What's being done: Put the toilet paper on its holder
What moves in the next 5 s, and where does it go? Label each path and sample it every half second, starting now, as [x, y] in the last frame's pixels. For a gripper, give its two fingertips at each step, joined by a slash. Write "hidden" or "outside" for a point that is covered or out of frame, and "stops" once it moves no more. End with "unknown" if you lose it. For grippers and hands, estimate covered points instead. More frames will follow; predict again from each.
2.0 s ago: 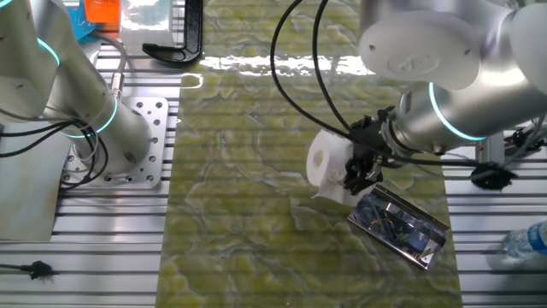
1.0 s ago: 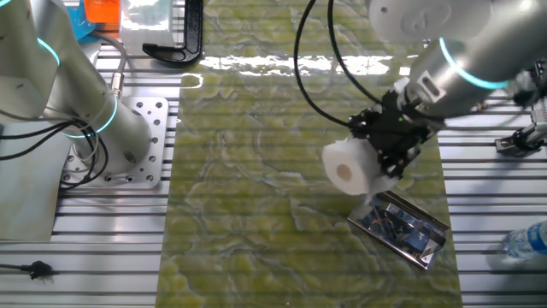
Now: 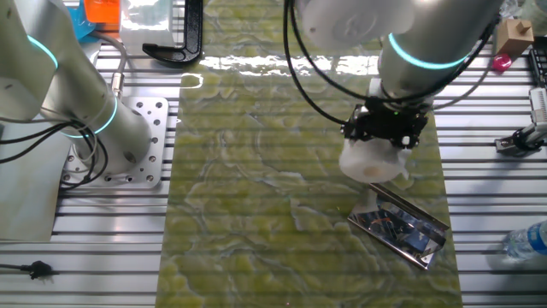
white toilet paper roll: [373, 157] [373, 161] [373, 165] [372, 167] [371, 169] [372, 171] [373, 173] [371, 177] [370, 180] stops
gripper: [356, 144]/[393, 149] [357, 151]/[393, 145] [357, 165]/[392, 155] [357, 168]/[392, 157] [356, 173]/[390, 162] [358, 174]/[392, 162] [359, 175]/[392, 163] [357, 180]/[391, 168] [358, 183]/[391, 170] stops

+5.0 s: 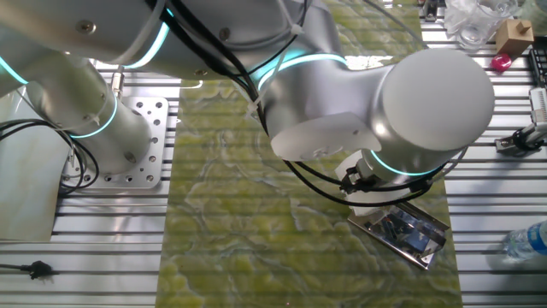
white toilet paper roll: [369, 182] [369, 183] [369, 182] [370, 181] [370, 181] [371, 182] [368, 189] [372, 196] [381, 204] [389, 212] [392, 212]
gripper: [355, 186]/[389, 172] [356, 187]/[389, 172] [356, 187]/[389, 172] [355, 185]/[389, 171] [355, 186]/[388, 171] [357, 189]/[388, 170] [356, 197]/[387, 178] [361, 204]/[391, 182] [371, 211]/[400, 188] [376, 216]/[404, 193] [374, 216]/[404, 194]

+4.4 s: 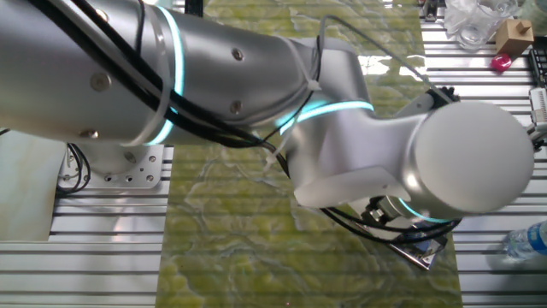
white toilet paper roll: [389, 211] [391, 212] [394, 213] [397, 213] [400, 211] [405, 214] [411, 224] [415, 231] [417, 234] stops
gripper: [375, 214]/[403, 191] [376, 217]/[404, 193] [376, 215]/[406, 194] [375, 216]/[404, 194] [377, 218]/[403, 193] [380, 226]/[403, 198] [393, 232]/[416, 203] [398, 240]/[421, 210] [404, 243]/[426, 213] [407, 245]/[429, 215] [410, 244]/[430, 213]

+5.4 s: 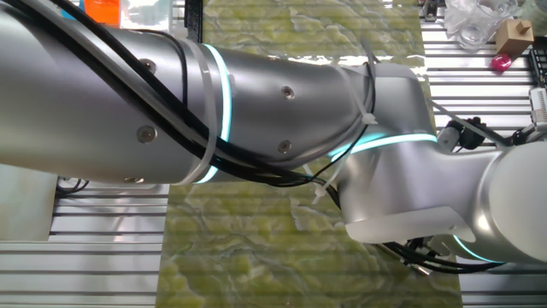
gripper: [410, 245]/[431, 211] [412, 250]/[439, 205] [412, 249]/[439, 205] [418, 233]/[441, 202] [413, 221]/[435, 200] [408, 211]/[434, 194] [409, 192]/[425, 188] [412, 181]/[412, 181] [401, 176]/[401, 176] [390, 172]/[390, 172] [382, 167]/[382, 167]

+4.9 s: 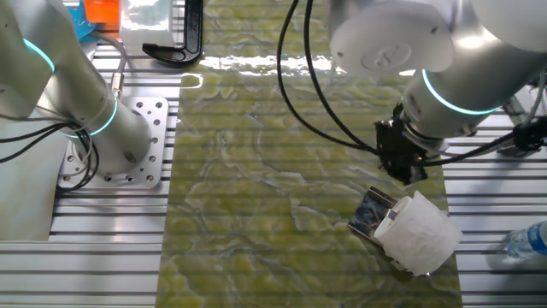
gripper: [382, 167]/[382, 167] [373, 152]/[373, 152] [367, 145]/[367, 145] [367, 145]/[367, 145] [365, 144]/[365, 144] [366, 145]/[366, 145] [358, 132]/[358, 132] [336, 134]/[336, 134] [331, 130]/[331, 130] [329, 131]/[329, 131] [326, 131]/[326, 131]

